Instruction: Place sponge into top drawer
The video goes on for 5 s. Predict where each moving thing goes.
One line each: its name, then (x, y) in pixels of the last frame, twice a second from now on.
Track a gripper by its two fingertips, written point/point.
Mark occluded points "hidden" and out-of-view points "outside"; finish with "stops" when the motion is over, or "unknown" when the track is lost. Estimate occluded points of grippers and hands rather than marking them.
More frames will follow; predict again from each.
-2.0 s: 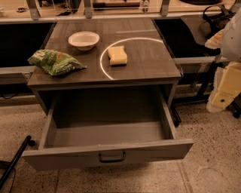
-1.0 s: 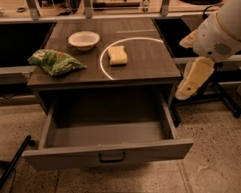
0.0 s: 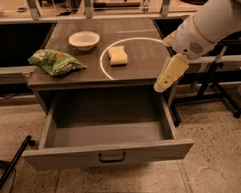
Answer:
yellow sponge: (117, 56) (117, 56) (117, 56) (117, 56) (117, 56) (117, 56) (117, 56) (117, 56) (116, 55) (116, 53) (115, 45)
robot gripper: (157, 89)/(163, 42) (146, 79)/(155, 36) (137, 72)/(149, 33) (128, 70)/(140, 34) (120, 68)/(133, 35) (116, 68)/(129, 37) (113, 68)/(127, 39) (110, 69)/(124, 41) (108, 69)/(121, 43) (111, 62)/(118, 47) (114, 54)/(117, 41)

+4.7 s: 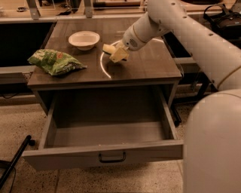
yellow sponge: (115, 52) (115, 42) (111, 41) (107, 48) (104, 60) (100, 77) (96, 95) (93, 106) (95, 108) (101, 108) (104, 109)
robot gripper: (112, 60)/(117, 48) (114, 51)/(117, 37) (113, 51)/(114, 37) (109, 57)/(109, 43) (106, 68)/(105, 55) (102, 85)/(100, 72) (98, 103)/(96, 89) (95, 114)/(93, 101) (96, 116)/(94, 103) (101, 116)/(101, 104) (104, 116)/(106, 105)

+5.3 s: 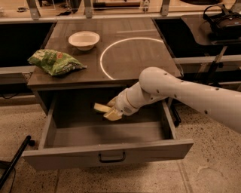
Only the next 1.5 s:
yellow sponge: (105, 110) (108, 111) (111, 117) (114, 122)
robot gripper: (105, 116)/(107, 106) (107, 118)/(110, 107) (106, 125)/(112, 106) (105, 131)/(113, 105)

